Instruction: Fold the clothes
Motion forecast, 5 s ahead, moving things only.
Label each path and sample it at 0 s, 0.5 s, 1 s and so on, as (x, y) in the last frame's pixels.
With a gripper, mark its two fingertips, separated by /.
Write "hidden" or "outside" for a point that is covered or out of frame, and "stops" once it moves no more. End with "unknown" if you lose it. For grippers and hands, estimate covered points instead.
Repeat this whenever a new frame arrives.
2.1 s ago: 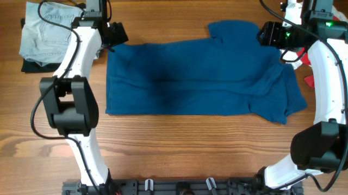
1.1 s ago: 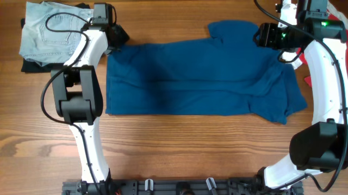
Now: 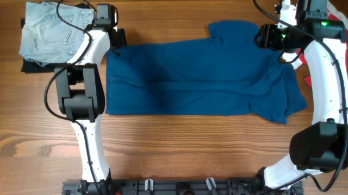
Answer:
blue shirt: (209, 76) (209, 76) (209, 76) (209, 76) (209, 76) (210, 76) (210, 79) (210, 84) (209, 89) stops
robot's left gripper: (115, 42)/(115, 42) (114, 42)/(114, 42) (116, 44)/(116, 44) (116, 44)/(116, 44) (116, 44)/(116, 44) (116, 44)/(116, 44) (108, 32)/(108, 32) (106, 55)/(106, 55) (107, 79)/(107, 79) stops
robot's right gripper: (255, 39)/(271, 41) (258, 13)/(271, 16) (247, 26)/(260, 29) (251, 19)/(264, 22) (249, 24)/(259, 26) (255, 20)/(255, 20) (269, 25)/(270, 25) (267, 66)/(268, 66) (275, 79)/(283, 83) (257, 52)/(272, 54) (229, 61)/(243, 61)

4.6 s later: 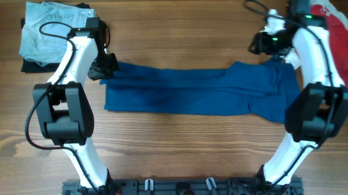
robot's left gripper: (107, 77)/(107, 77) (107, 77)/(107, 77) (107, 77)/(107, 77) (107, 76)/(107, 76) (105, 75)/(105, 75) (104, 75)/(106, 74) (96, 77)/(114, 72) (105, 89)/(122, 84) (109, 88)/(119, 86) (118, 82)/(130, 80) (108, 89)/(129, 87)
robot's right gripper: (246, 49)/(261, 49) (230, 62)/(244, 61) (236, 67)/(239, 67) (244, 62)/(245, 62) (248, 79)/(248, 79) (239, 80)/(248, 82) (253, 67)/(268, 70) (249, 66)/(264, 69) (247, 65)/(261, 68) stops

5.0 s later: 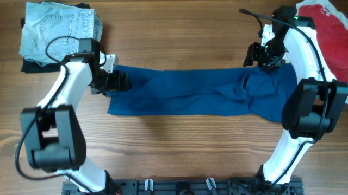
blue shirt: (210, 93) (210, 93) (210, 93) (213, 93) (205, 93) (189, 92) (188, 91) (199, 92) (205, 91) stops
robot's left gripper: (108, 89)/(129, 87) (95, 91)/(119, 91) (102, 94)/(124, 94) (117, 91)/(132, 90) (130, 92)/(131, 92) (95, 84)/(96, 84) (95, 83)/(96, 83) (135, 78)/(136, 78) (159, 81)/(160, 81) (163, 77)/(187, 80) (145, 67)/(172, 71)
robot's right gripper: (245, 65)/(259, 69) (245, 65)/(259, 69) (245, 66)/(259, 70) (245, 66)/(259, 70) (245, 67)/(259, 71) (243, 64)/(244, 64) (230, 90)/(230, 90) (229, 91)/(229, 91) (229, 91)/(229, 91) (229, 91)/(229, 91) (231, 84)/(238, 86)

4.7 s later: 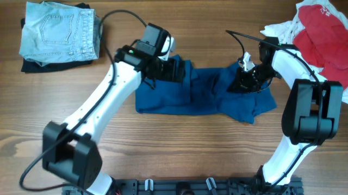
blue shirt: (206, 90) (206, 90) (206, 90) (208, 90) (212, 90) (216, 90) (228, 87) (210, 84) (197, 86) (186, 89) (186, 89)
robot's left gripper: (158, 71)/(183, 75) (132, 63)/(159, 66) (120, 61)/(147, 61) (120, 64)/(147, 64) (120, 66)/(147, 66) (119, 66)/(146, 66) (119, 65)/(146, 66) (87, 64)/(114, 59) (79, 66)/(106, 59) (79, 65)/(106, 59) (94, 68)/(120, 62)
robot's right gripper: (229, 90)/(229, 91) (245, 74)/(259, 79) (260, 84)/(278, 91) (250, 86)/(271, 91) (254, 87)/(260, 89) (265, 87)/(265, 88) (284, 69)/(284, 69) (221, 60)/(221, 60) (177, 69)/(177, 68) (153, 80)/(169, 76) (190, 65)/(212, 64)

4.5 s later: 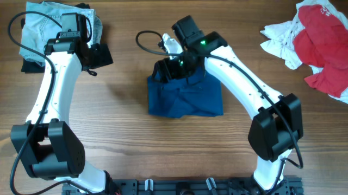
blue shirt: (186, 89) (186, 89) (186, 88) (186, 88) (186, 82) (186, 76) (185, 70) (184, 68) (183, 67) (181, 64) (172, 55)
robot's left gripper: (79, 65)/(106, 59) (94, 68)/(120, 62) (142, 82)/(163, 83) (160, 86)/(181, 89) (168, 86)/(188, 85) (192, 81)/(193, 81) (165, 66)/(165, 66) (140, 73)/(159, 62) (155, 70)/(174, 65) (168, 69)/(169, 68) (160, 52)/(161, 52)
robot's right gripper: (153, 80)/(169, 76) (190, 65)/(212, 64) (230, 52)/(254, 57) (239, 52)/(263, 57) (240, 53)/(264, 58) (241, 54)/(266, 59) stops

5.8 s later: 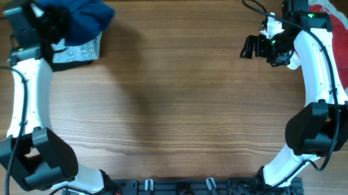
blue shirt: (79, 17) (56, 22) (59, 35) (62, 44) stops
robot's left gripper: (65, 10)/(66, 9) (39, 12)/(39, 11) (58, 53)/(62, 37) (51, 71)/(63, 49) (28, 44)/(48, 32) (28, 19)/(48, 15) (44, 24)/(68, 21) (35, 17)/(63, 13) (53, 1)/(90, 3) (56, 2)/(93, 5) (57, 3)/(93, 5)
robot's right gripper: (242, 56)/(266, 61) (242, 56)/(266, 61) (242, 57)/(266, 62) (242, 57)/(266, 62) (242, 54)/(266, 59) (242, 54)/(266, 59) (242, 55)/(266, 62) (244, 52)/(270, 57) (291, 11)/(332, 14) (305, 15)/outside (293, 18)/(336, 20)

